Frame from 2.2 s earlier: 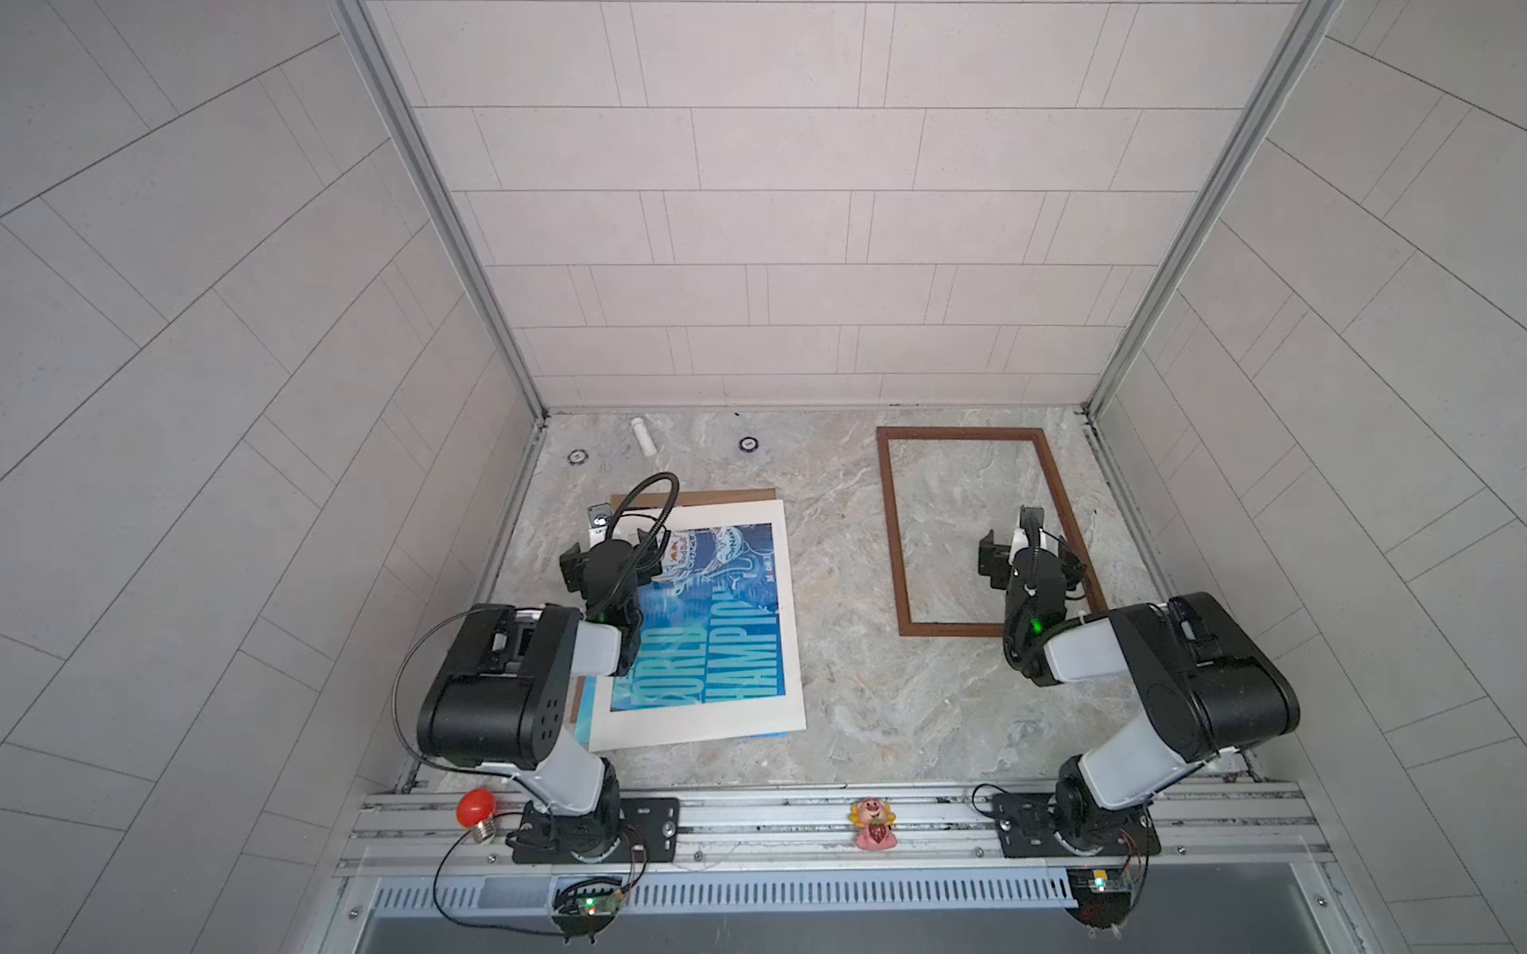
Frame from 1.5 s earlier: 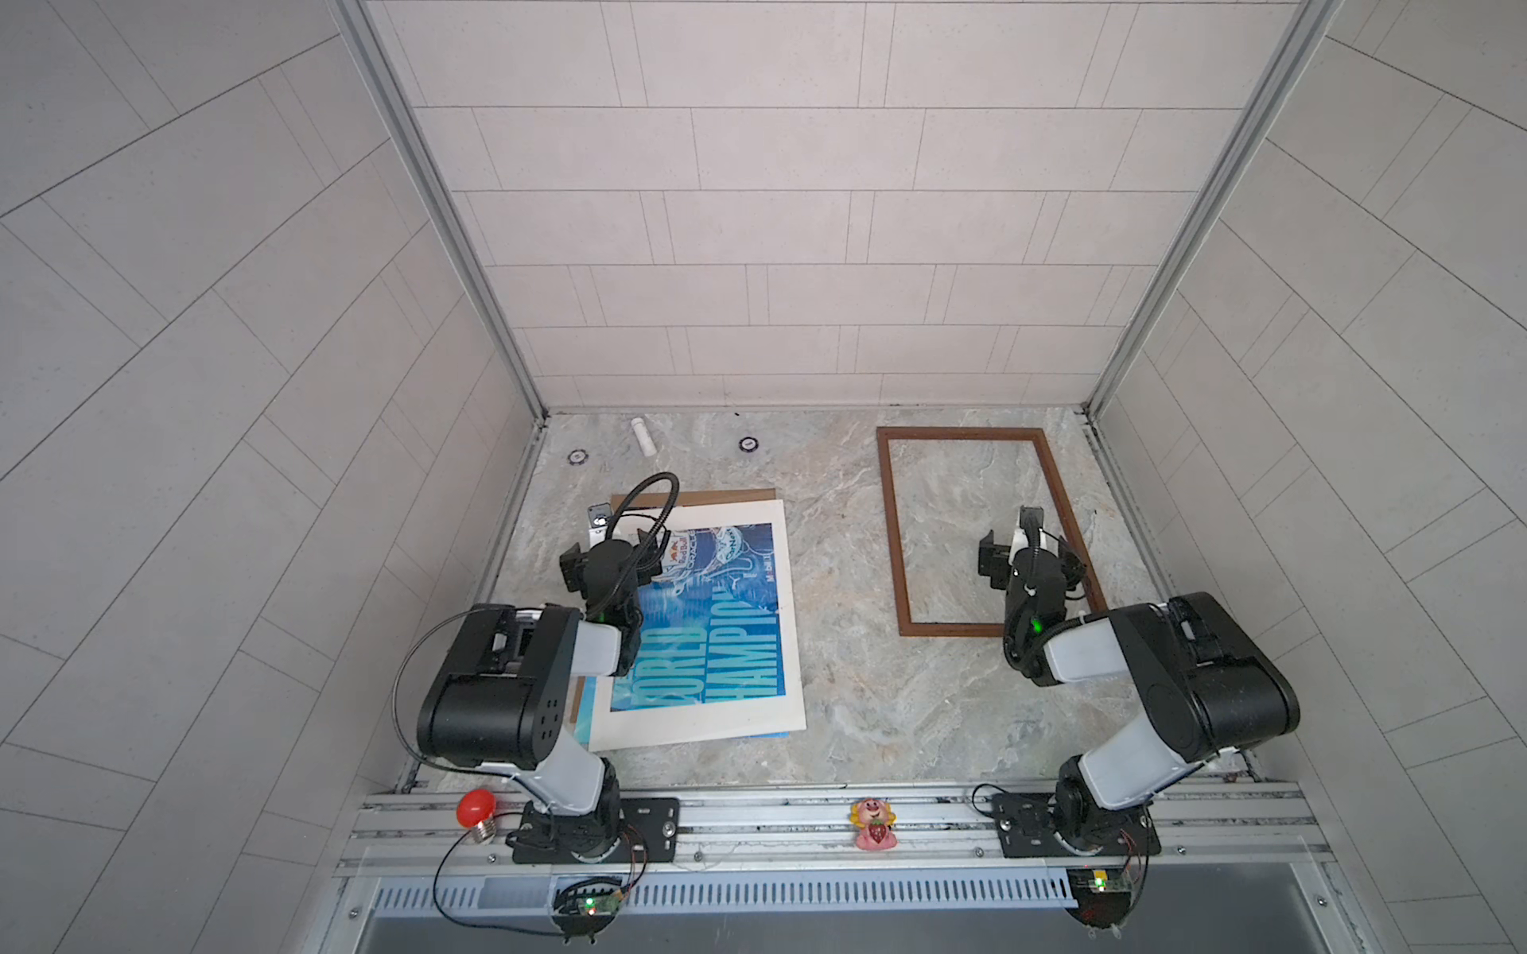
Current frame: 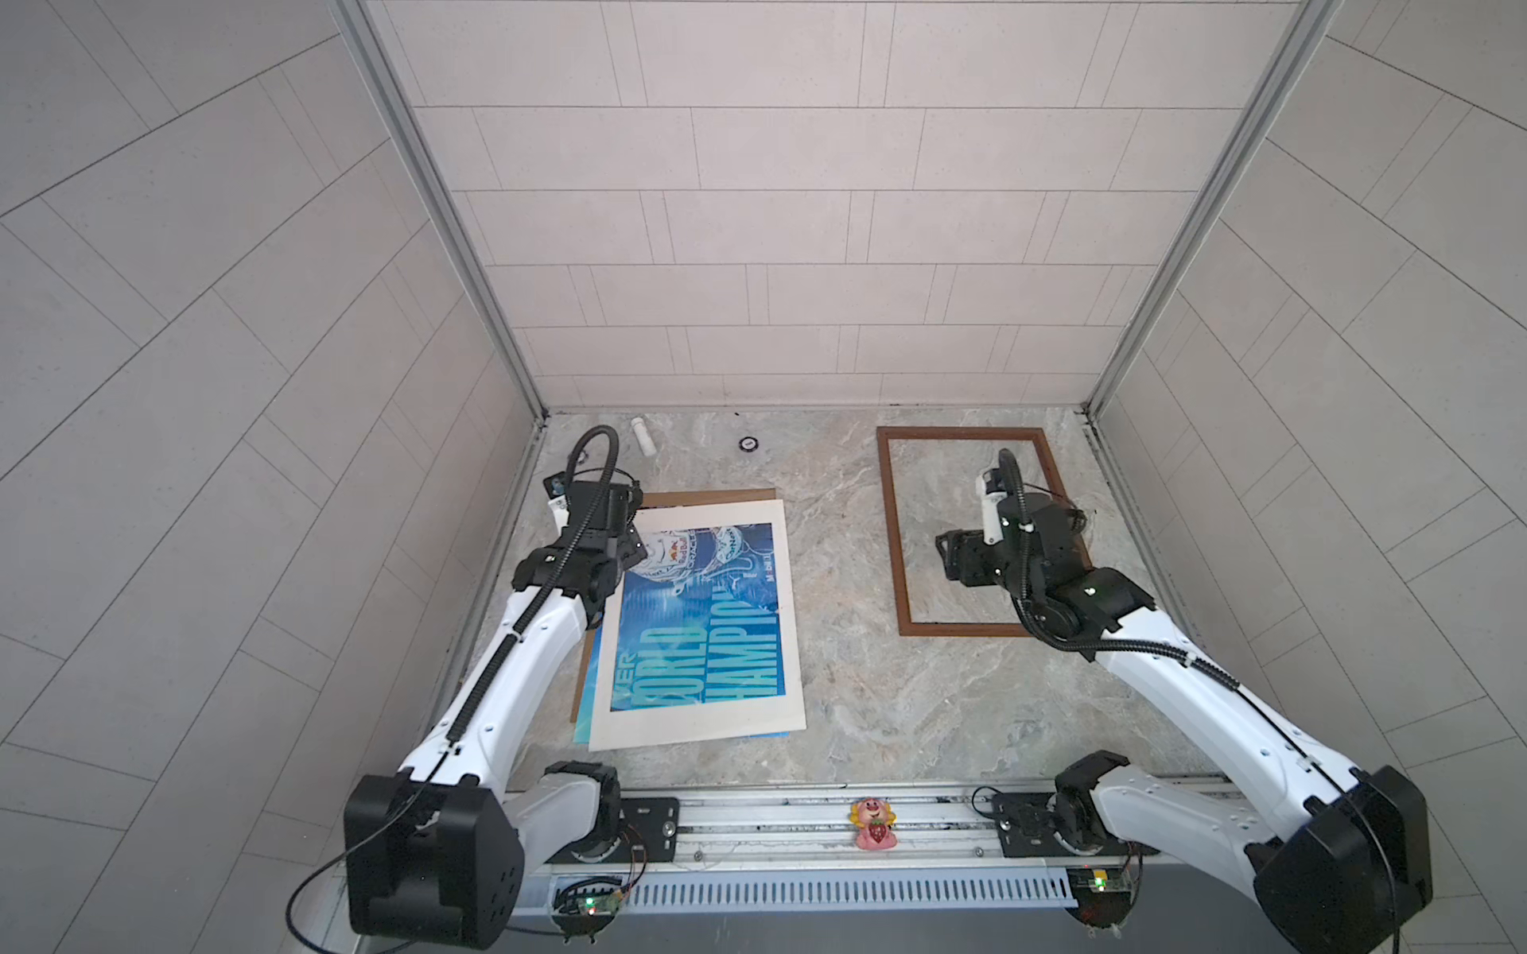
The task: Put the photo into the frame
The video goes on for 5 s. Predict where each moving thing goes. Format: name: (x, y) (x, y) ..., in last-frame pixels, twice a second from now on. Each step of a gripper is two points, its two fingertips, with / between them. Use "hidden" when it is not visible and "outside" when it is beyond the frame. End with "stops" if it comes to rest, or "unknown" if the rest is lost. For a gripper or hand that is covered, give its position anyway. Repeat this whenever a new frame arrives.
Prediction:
brown wooden picture frame: (981, 529) (981, 529) (981, 529) (976, 527) (965, 565) (956, 621) (940, 627) stops
left gripper: (580, 546)/(644, 549) (671, 589)/(706, 582) (680, 599)/(713, 591) (678, 599)/(711, 591) (677, 611)/(709, 601) (681, 623)/(712, 612) (684, 628)/(715, 618) (704, 652)/(723, 632) (709, 685)/(725, 663) (711, 696)/(727, 676) (715, 698)/(731, 679)
right gripper: (940, 549)/(985, 544) (897, 572)/(935, 563) (883, 584)/(914, 577) (889, 575)/(907, 570) (879, 619)/(896, 615) (853, 681)/(872, 679) (833, 693)/(853, 689) (802, 667)/(829, 675) (783, 672)/(812, 681) (776, 675)/(804, 683) (769, 670)/(798, 681)

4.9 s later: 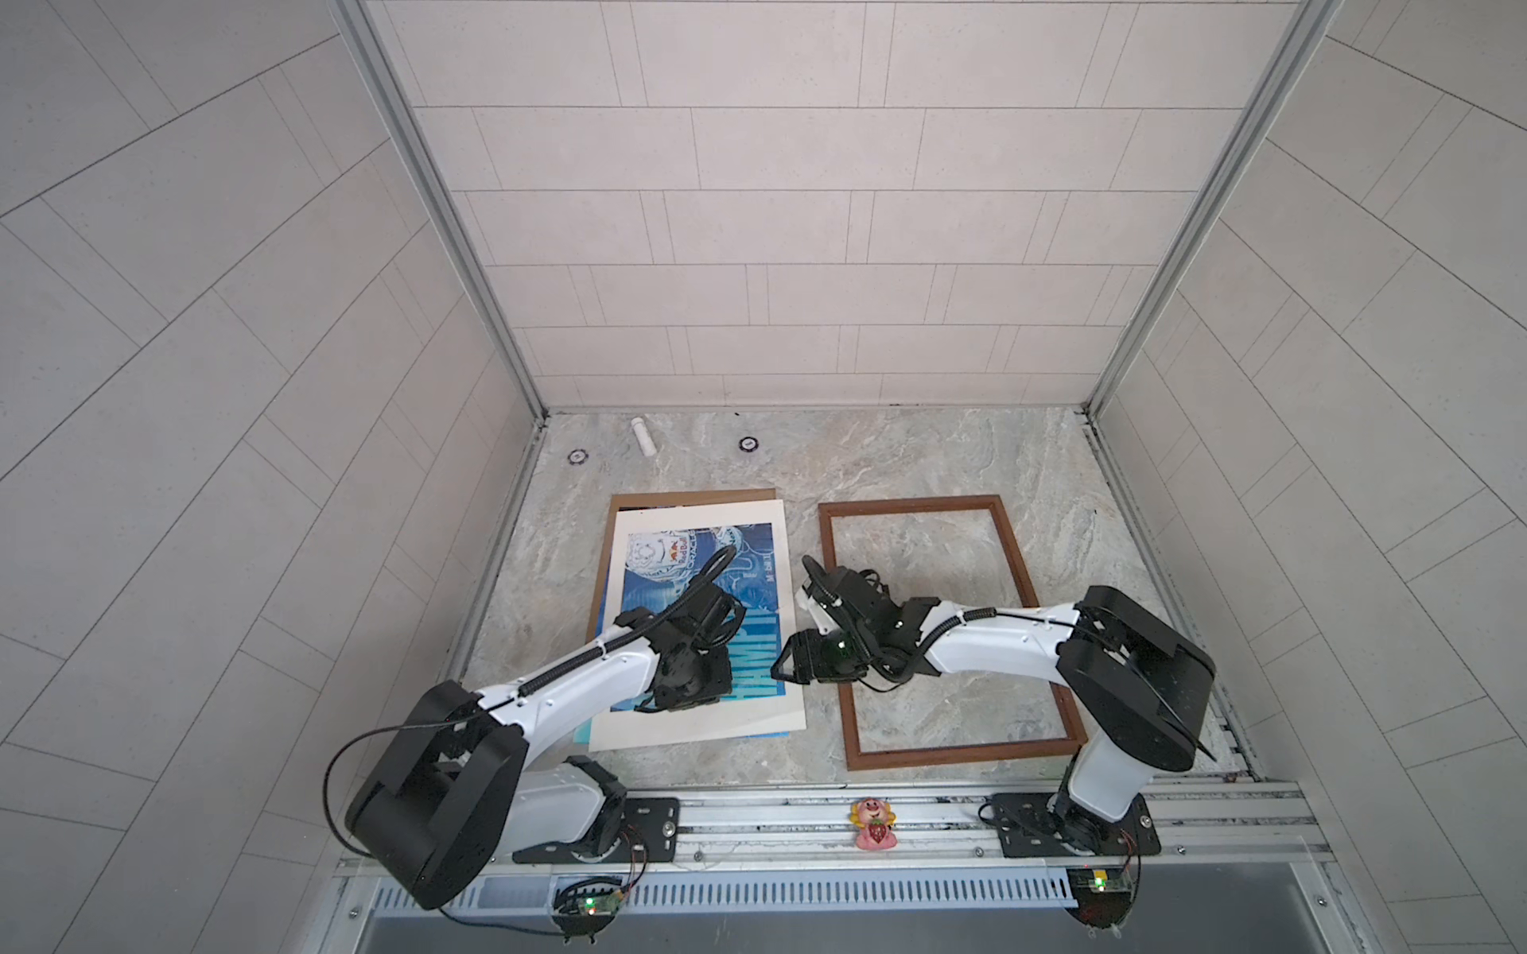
clear plastic sheet: (699, 618) (699, 616) (699, 615) (706, 613) (746, 608) (807, 608) (811, 604) (810, 598) (815, 593) (825, 591) (834, 605)
left gripper: (713, 699)/(730, 680) (725, 695)/(738, 676) (728, 695)/(740, 676) (724, 689)/(737, 669) (723, 674)/(735, 653) (739, 684)/(754, 663) (736, 727)/(767, 701) (741, 726)/(772, 699) (750, 719)/(777, 691) (762, 701)/(783, 673) (765, 690)/(784, 665)
right gripper: (771, 673)/(799, 682) (757, 657)/(787, 670) (757, 665)/(775, 673) (773, 658)/(779, 663) (835, 636)/(838, 641) (917, 629)/(919, 634) (919, 622)/(920, 627) (914, 601)/(917, 605) (916, 587)/(918, 592) (920, 587)/(922, 592) (927, 620)/(930, 624)

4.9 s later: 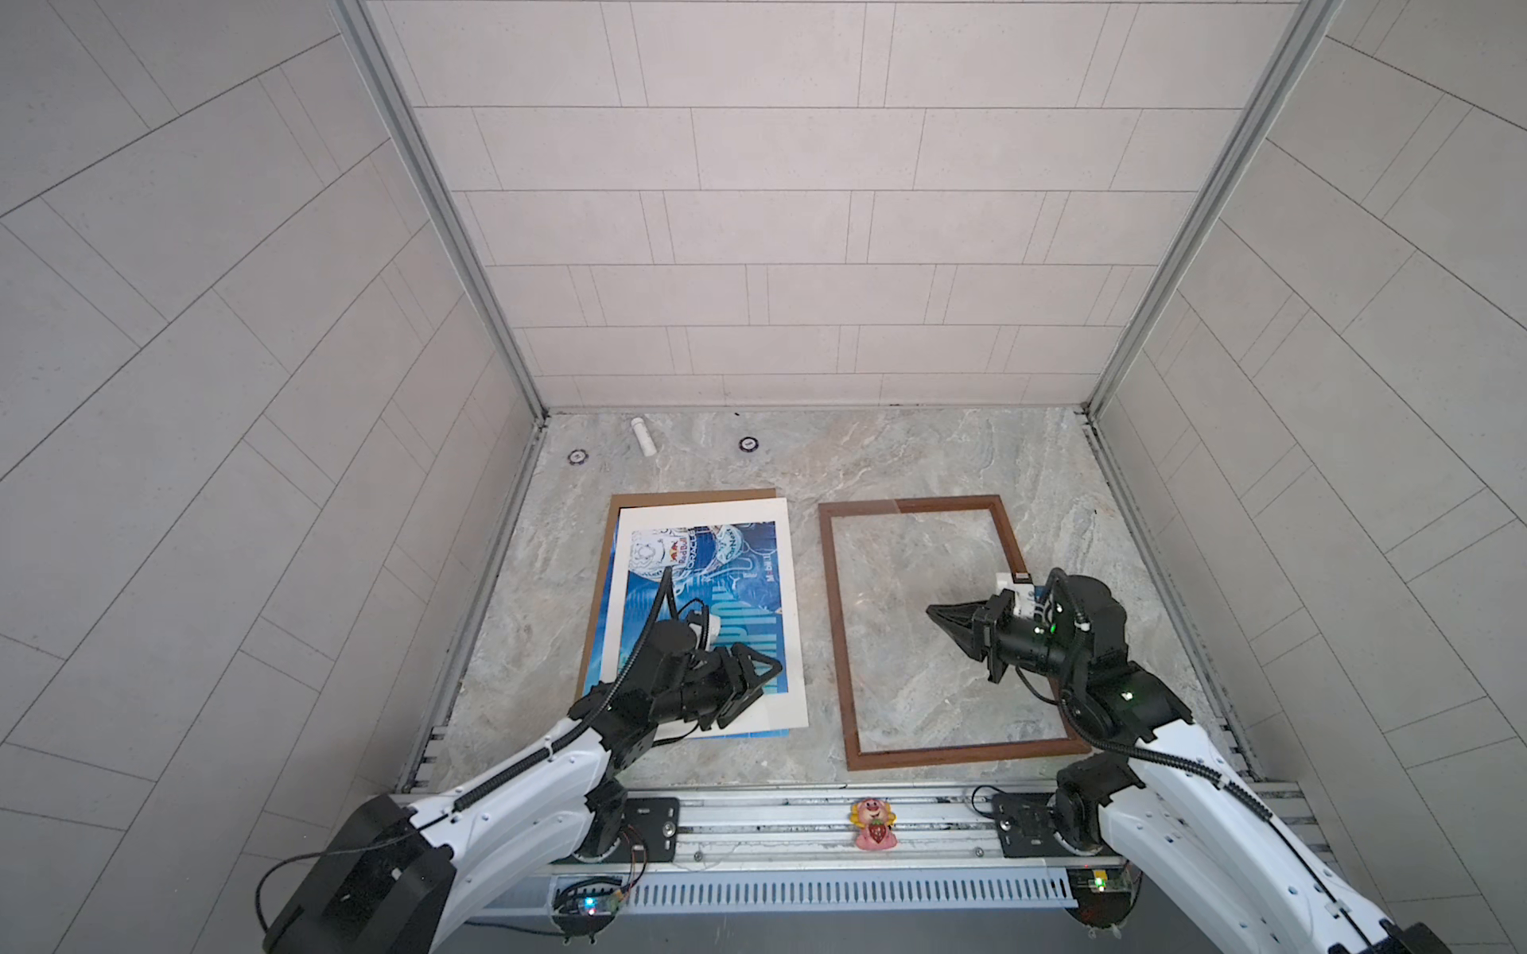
brown wooden picture frame: (940, 627) (940, 627) (940, 627) (940, 627) (934, 627) (920, 626) stops
clear plastic sheet: (833, 601) (837, 620) (848, 619) (868, 607) (879, 604) (883, 600) (900, 576) (973, 472) (946, 566) (936, 604) (937, 606)
left gripper: (763, 692)/(783, 665) (771, 682)/(787, 663) (784, 667)/(789, 661) (794, 634)/(797, 629) (808, 605)/(809, 601) (816, 592)/(817, 588) (838, 551)/(838, 546) (909, 394)/(909, 389) (889, 547)/(889, 542) (881, 608)/(881, 603) (882, 608)/(882, 603)
right gripper: (926, 608)/(928, 613) (933, 665)/(935, 670) (942, 654)/(950, 664) (974, 611)/(991, 628) (1012, 620)/(1029, 634) (995, 625)/(1023, 646) (987, 626)/(1024, 655) (1019, 608)/(1052, 653) (1032, 617)/(1052, 665) (1032, 625)/(1046, 672) (1023, 633)/(1035, 674)

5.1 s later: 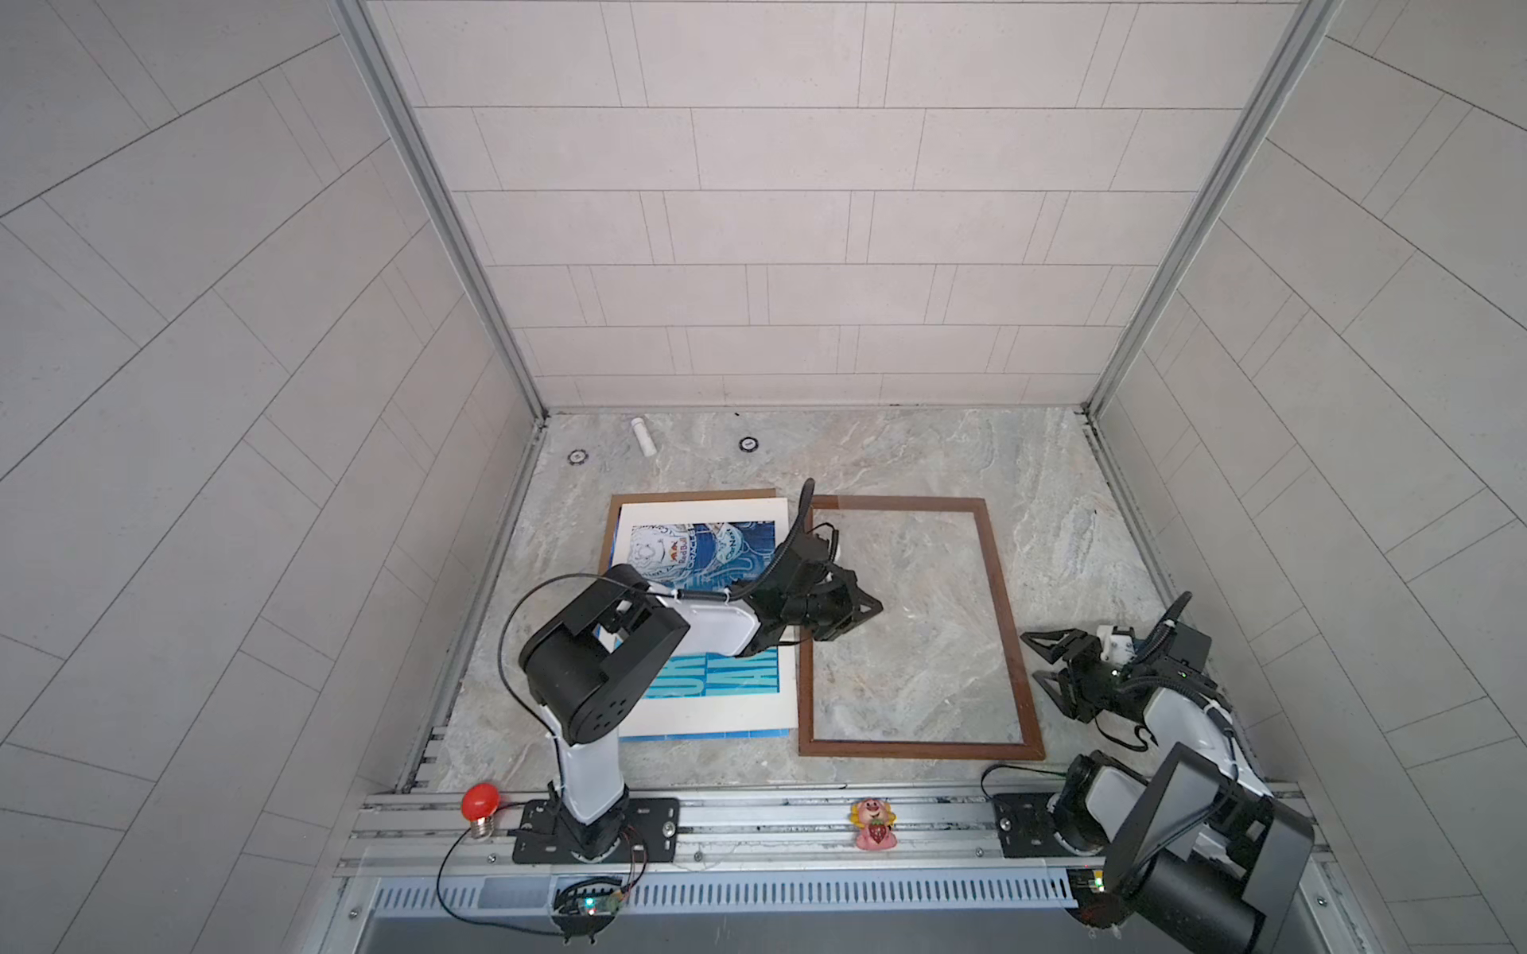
clear plastic sheet: (938, 606) (934, 610) (931, 613) (921, 618) (911, 624) stops
left gripper: (883, 608)/(883, 603) (879, 617)/(879, 613) (876, 622)/(876, 618) (866, 639)/(866, 634) (850, 657)/(850, 652) (850, 658)/(850, 653) stops
right gripper: (1021, 634)/(1033, 675) (1023, 633)/(1032, 657) (1014, 642)/(1016, 646) (997, 661)/(997, 665) (991, 669)/(991, 673) (990, 664)/(993, 669) (987, 663)/(990, 668) (982, 662)/(983, 667) (978, 653)/(979, 658) (973, 647)/(975, 651) (968, 643)/(969, 648)

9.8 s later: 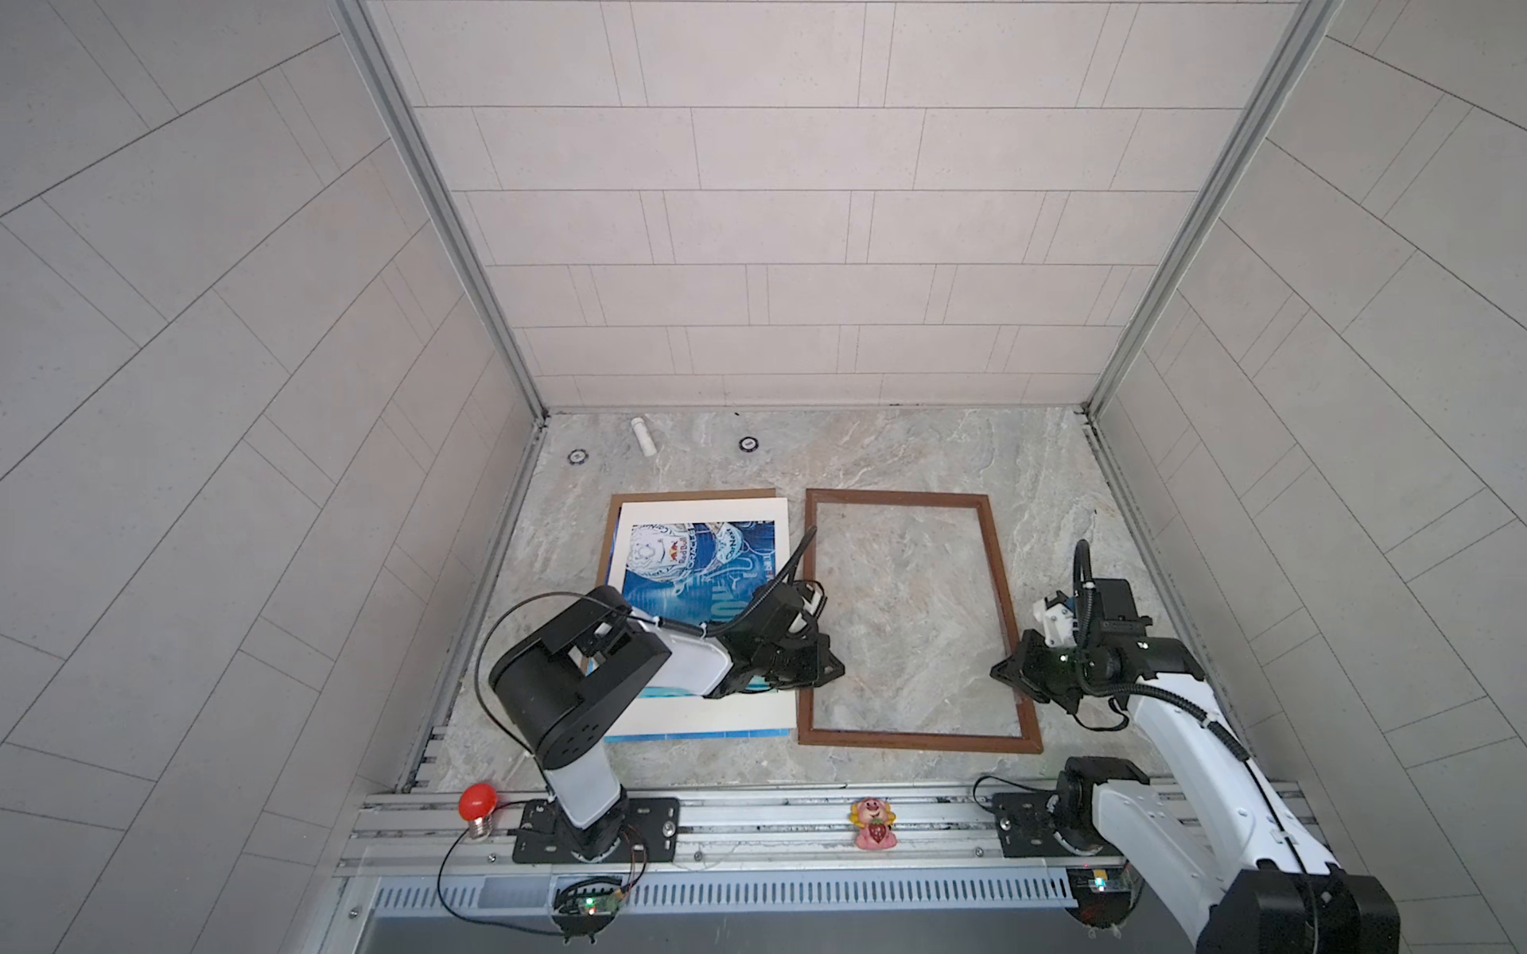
right gripper: (990, 670)/(993, 675) (993, 677)/(995, 682) (991, 666)/(1006, 682) (995, 651)/(1014, 670) (990, 648)/(1009, 665) stops

